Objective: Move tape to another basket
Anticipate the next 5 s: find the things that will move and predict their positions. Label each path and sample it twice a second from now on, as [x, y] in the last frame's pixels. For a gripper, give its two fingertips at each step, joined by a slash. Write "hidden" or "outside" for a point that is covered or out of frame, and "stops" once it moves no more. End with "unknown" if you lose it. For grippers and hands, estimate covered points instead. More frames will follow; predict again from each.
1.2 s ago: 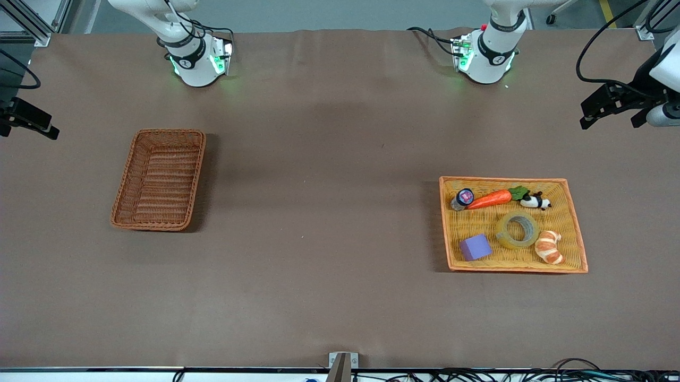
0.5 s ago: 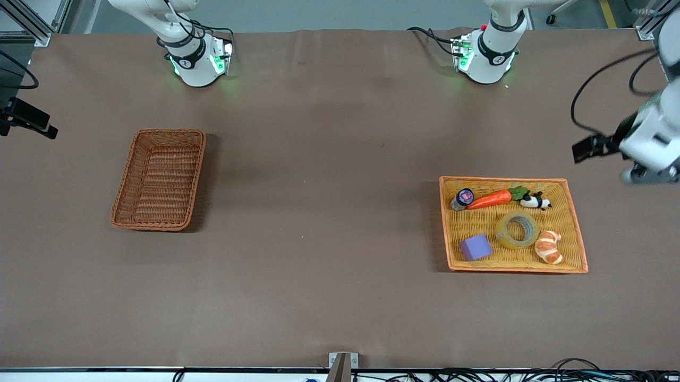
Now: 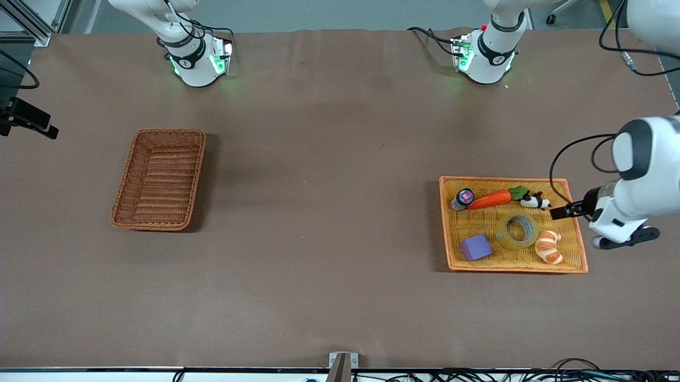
yellowish tape roll: [517, 230] [517, 230] [517, 230] [504, 227] [426, 218] [329, 208] [316, 203] stops
robot's left gripper: [554, 214]/[587, 206] [527, 226]/[553, 218] [522, 228]/[536, 224] [524, 230]/[531, 228] [434, 209]/[441, 206] [338, 201]/[344, 198] [325, 195]/[332, 191] [343, 213]/[369, 197] [448, 215]/[481, 196] [547, 195]/[588, 180] [582, 164]/[630, 158]
robot's right gripper: [11, 132]/[55, 134] [11, 132]/[55, 134] [13, 132]/[57, 134] [14, 132]/[57, 134] [13, 132]/[57, 134] [13, 132]/[56, 134] [23, 132]/[66, 133] [144, 154]/[184, 152] [260, 184]/[293, 184] [291, 195]/[319, 192] [293, 197]/[320, 194]

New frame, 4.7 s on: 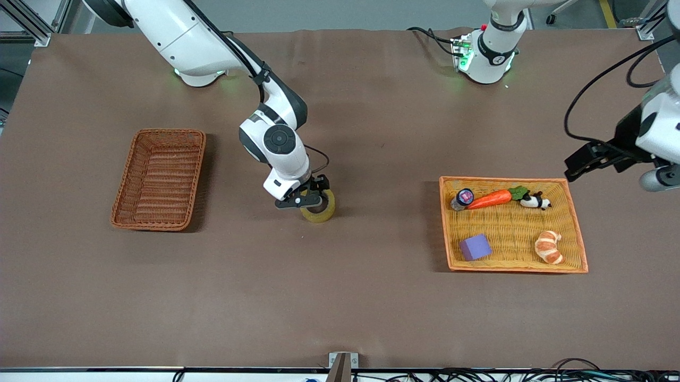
yellowish tape roll: [317, 203] [317, 203] [319, 200] [321, 197] [240, 184] [157, 170] [158, 168] [168, 169] stops
robot's left gripper: [567, 179]/[611, 169] [586, 145]/[635, 143] [581, 129]/[629, 127] [576, 134]/[623, 133] [574, 135]/[621, 134] [572, 135]/[619, 134] [572, 135]/[618, 134] [573, 135]/[620, 134] [571, 137]/[618, 136] [567, 135]/[614, 135] [566, 128]/[611, 128]
robot's right gripper: [292, 195]/[319, 192] [293, 200]/[317, 198] [299, 201]/[316, 200] [304, 198]/[310, 199] [223, 188]/[231, 189] [123, 173]/[131, 173] [140, 172]/[147, 171] [150, 175]/[162, 174] [108, 175]/[140, 173] [58, 155]/[98, 157] [10, 123]/[55, 125]

